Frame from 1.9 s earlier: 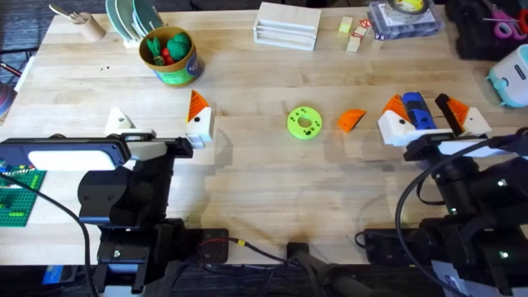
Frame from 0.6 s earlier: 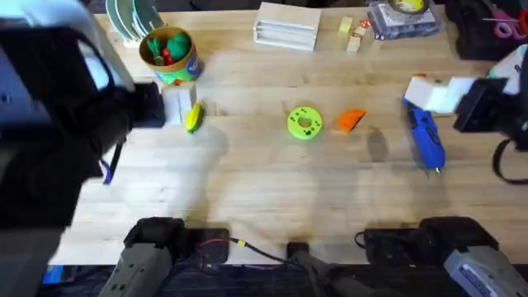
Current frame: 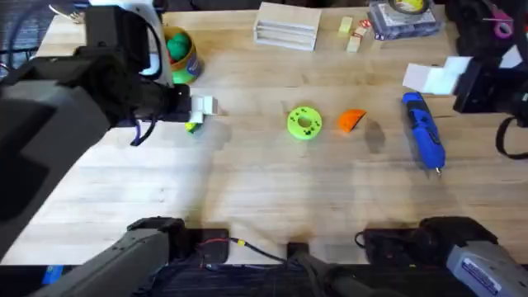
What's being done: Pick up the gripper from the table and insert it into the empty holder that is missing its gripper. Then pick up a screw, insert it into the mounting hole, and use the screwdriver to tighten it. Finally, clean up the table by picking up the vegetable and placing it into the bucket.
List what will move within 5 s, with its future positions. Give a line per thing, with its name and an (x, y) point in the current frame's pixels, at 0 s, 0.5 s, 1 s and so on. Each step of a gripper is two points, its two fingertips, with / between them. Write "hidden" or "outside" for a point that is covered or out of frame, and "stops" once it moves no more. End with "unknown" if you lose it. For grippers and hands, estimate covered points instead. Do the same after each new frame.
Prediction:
left gripper: (148, 109)/(216, 107) (157, 119)/(216, 118) (148, 107)/(206, 107) (110, 83)/(202, 86) (90, 73)/(200, 77) (95, 68)/(201, 72) (95, 39)/(204, 44) (129, 76)/(222, 83) (148, 90)/(230, 98) (163, 96)/(240, 109) (172, 99)/(246, 116)

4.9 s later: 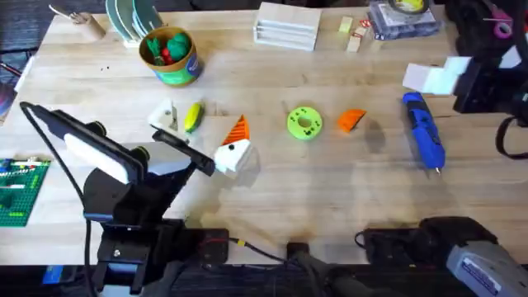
orange gripper finger piece: (351, 120) (351, 120) (351, 120) (351, 120) (351, 120) (351, 120) (351, 120) (353, 120) (322, 112) (278, 128) (250, 127)
left gripper: (169, 99)/(243, 114) (184, 101)/(255, 127) (215, 114)/(273, 166) (234, 124)/(282, 191) (235, 125)/(282, 192) (235, 125)/(282, 192) (235, 125)/(282, 192) (235, 125)/(282, 192) (235, 125)/(282, 192) (232, 123)/(281, 186) (228, 120)/(279, 175)
right gripper: (415, 74)/(462, 79) (415, 74)/(462, 79) (415, 74)/(462, 79) (414, 76)/(461, 81) (386, 105)/(428, 106) (350, 127)/(384, 120) (345, 126)/(368, 121) (346, 125)/(355, 124) (315, 108)/(320, 114) (272, 124)/(277, 133) (244, 124)/(250, 133)

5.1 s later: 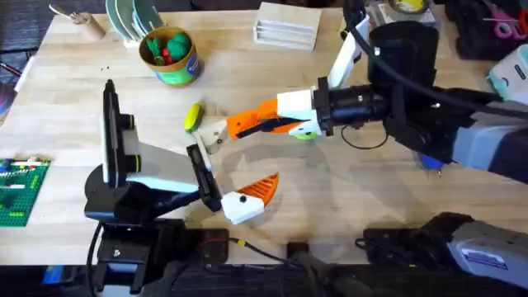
orange gripper finger piece: (246, 125) (243, 125) (235, 129) (226, 131) (224, 132) (223, 131) (221, 130) (223, 131) (227, 134) (232, 137) (236, 139)
left gripper: (227, 120)/(278, 172) (224, 119)/(277, 168) (220, 117)/(275, 164) (217, 116)/(273, 159) (218, 117)/(273, 160) (217, 117)/(273, 160) (215, 116)/(272, 158) (218, 117)/(274, 161) (230, 122)/(276, 167) (246, 129)/(279, 174) (260, 135)/(280, 179)
right gripper: (239, 123)/(245, 131) (237, 122)/(243, 130) (229, 126)/(234, 134) (219, 128)/(225, 136) (217, 128)/(222, 135) (217, 125)/(222, 132) (215, 123)/(220, 130) (215, 124)/(220, 132) (224, 112)/(231, 121) (237, 90)/(248, 102) (257, 74)/(271, 87)

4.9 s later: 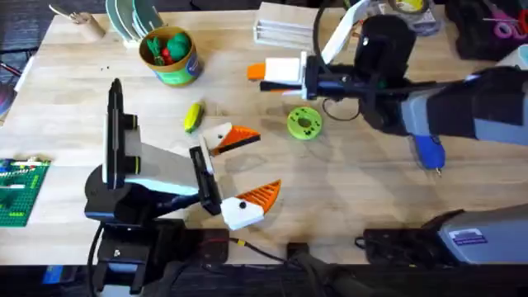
right gripper: (248, 73)/(262, 87) (293, 82)/(309, 91) (297, 120)/(316, 122) (294, 144)/(313, 134) (296, 145)/(311, 134) (298, 141)/(308, 134) (296, 136)/(304, 131) (300, 134)/(307, 131) (303, 133)/(309, 130) (307, 131)/(311, 130) (307, 118)/(311, 116)

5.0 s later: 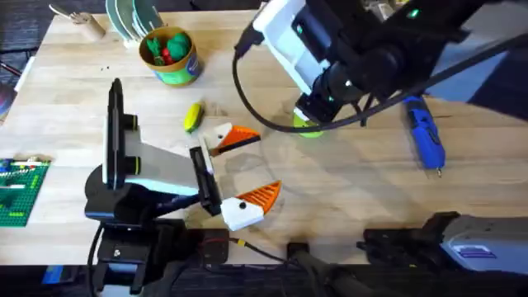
right gripper: (307, 118)/(311, 116) (279, 97)/(283, 96) (242, 119)/(246, 118) (219, 133)/(223, 132) (218, 135)/(222, 134) (218, 136)/(222, 135) (218, 137)/(222, 136) (218, 138)/(222, 137) (211, 139)/(228, 135) (214, 117)/(241, 109) (291, 67)/(316, 59)

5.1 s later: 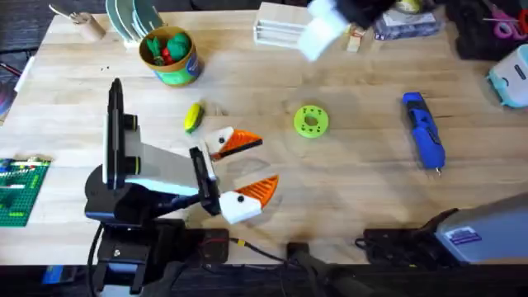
orange gripper finger piece: (238, 143) (248, 158) stops
small black screw: (221, 140) (227, 158) stops
blue electric screwdriver: (424, 131) (424, 131) (424, 131) (424, 131) (424, 131) (424, 131) (421, 132) (423, 123) (435, 73) (396, 37) (284, 47)
left gripper: (262, 140)/(278, 174) (270, 154)/(271, 157) stops
right gripper: (309, 56)/(334, 48) (460, 51)/(495, 50) (431, 94)/(470, 96) (400, 115)/(450, 117) (394, 122)/(441, 120) (398, 117)/(433, 116) (400, 113)/(427, 112) (407, 103)/(435, 107) (431, 43)/(460, 46) (406, 0)/(426, 1) (281, 6)/(310, 0)

